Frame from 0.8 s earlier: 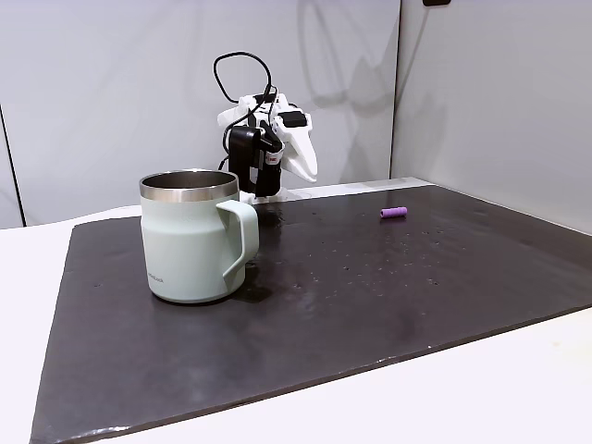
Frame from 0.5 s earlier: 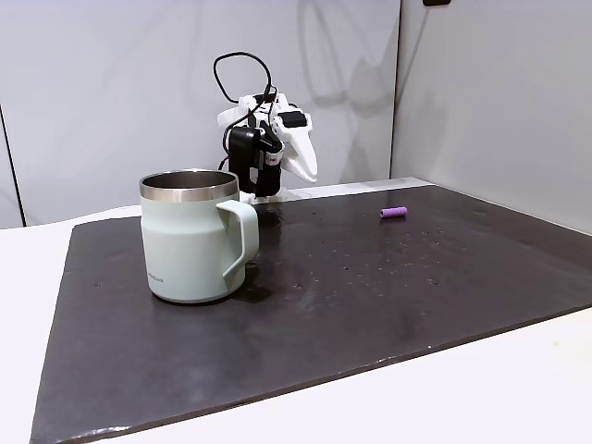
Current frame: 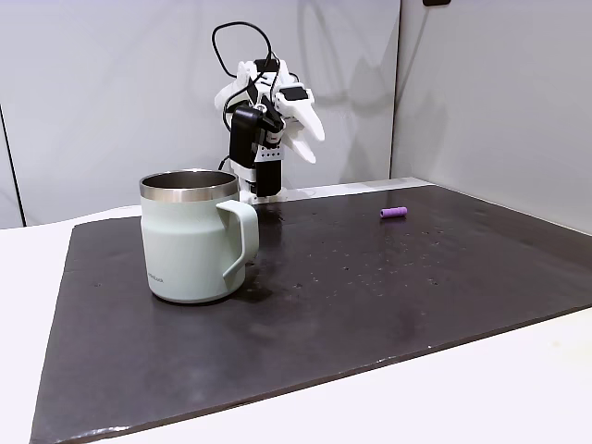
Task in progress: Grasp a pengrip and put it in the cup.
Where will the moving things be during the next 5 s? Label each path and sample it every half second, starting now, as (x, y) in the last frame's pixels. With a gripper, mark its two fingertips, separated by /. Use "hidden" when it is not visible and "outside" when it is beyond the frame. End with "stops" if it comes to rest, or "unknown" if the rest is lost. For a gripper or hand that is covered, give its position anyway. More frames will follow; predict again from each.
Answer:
purple pen grip: (393, 212) (393, 212) (393, 212) (393, 212) (393, 212) (393, 212) (394, 211) (396, 207) (399, 203) (413, 129) (340, 116)
white robot gripper: (322, 140)/(314, 162) (341, 99)/(334, 119) (391, 113)/(376, 125) (415, 137)/(394, 144) (412, 167)/(393, 167) (409, 196)/(392, 189) (406, 211)/(390, 203) (400, 209)/(390, 203) (395, 206)/(389, 203) (412, 130)/(403, 131) (336, 118)/(331, 119)

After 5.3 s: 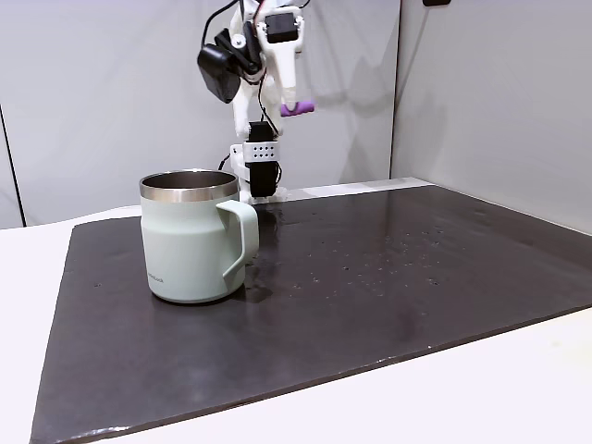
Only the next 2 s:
purple pen grip: (297, 108) (232, 86) (200, 79) hidden hidden
white robot gripper: (291, 110)/(288, 111) (225, 87)/(228, 92) (191, 80)/(194, 89) (167, 54)/(190, 93) (144, 29)/(185, 97)

